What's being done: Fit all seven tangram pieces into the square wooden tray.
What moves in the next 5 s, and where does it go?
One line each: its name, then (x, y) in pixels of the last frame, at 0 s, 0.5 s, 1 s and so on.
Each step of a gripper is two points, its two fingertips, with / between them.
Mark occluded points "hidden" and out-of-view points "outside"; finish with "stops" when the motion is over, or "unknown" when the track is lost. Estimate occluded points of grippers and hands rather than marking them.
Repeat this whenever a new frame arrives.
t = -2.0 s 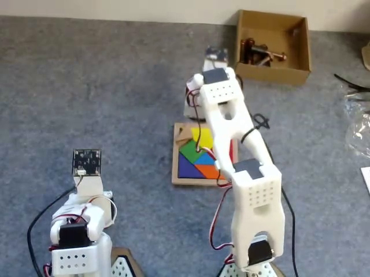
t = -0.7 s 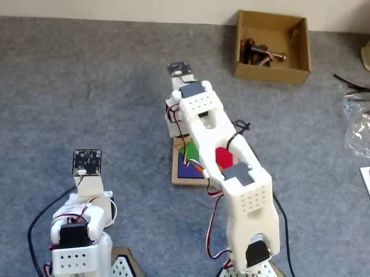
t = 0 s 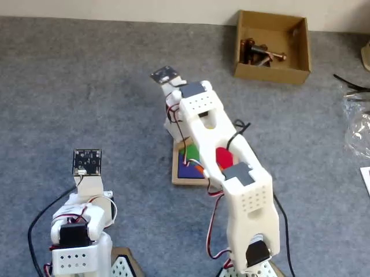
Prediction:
right gripper: (187, 134)/(191, 132) (191, 136)/(195, 133) (190, 136)/(194, 134) (183, 137)/(187, 135) (180, 138)/(185, 135) (181, 139)/(185, 137) (182, 142)/(186, 140) (182, 144)/(187, 142) (180, 145)/(184, 143) (176, 144)/(180, 141) (173, 143)/(177, 140)

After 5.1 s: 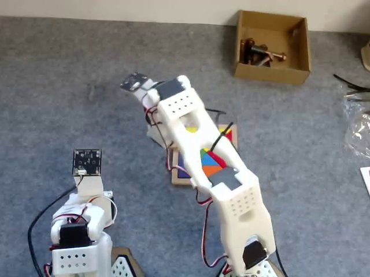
right gripper: (172, 143)/(176, 140) (164, 145)/(168, 143) (165, 147)/(169, 144) (168, 155)/(172, 152) (171, 158)/(175, 155) (179, 148)/(183, 145) (186, 148)/(190, 145) (188, 142)/(192, 139) (190, 136)/(194, 133) (188, 133)/(192, 131) (183, 134)/(187, 132)

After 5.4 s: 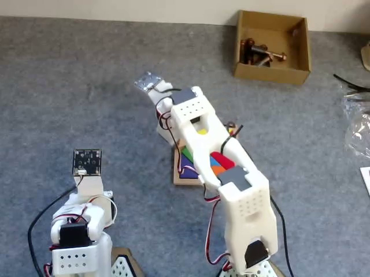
right gripper: (179, 134)/(183, 132) (188, 134)/(193, 132) (191, 137)/(195, 135) (209, 124)/(213, 122) (234, 118)/(238, 117) (250, 129)/(254, 128) (257, 149)/(262, 147) (261, 162)/(266, 161) (259, 166)/(264, 165) (258, 169)/(263, 168) (256, 172)/(261, 171)

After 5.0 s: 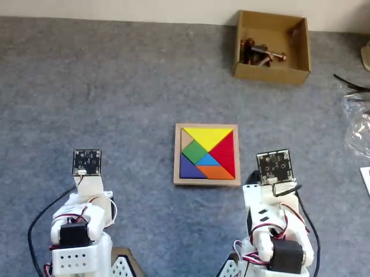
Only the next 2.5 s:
right gripper: (256, 172)/(261, 171) (251, 181)/(256, 180) (244, 194)/(249, 193) (244, 194)/(249, 193) (246, 194)/(251, 194) (247, 195)/(252, 195)

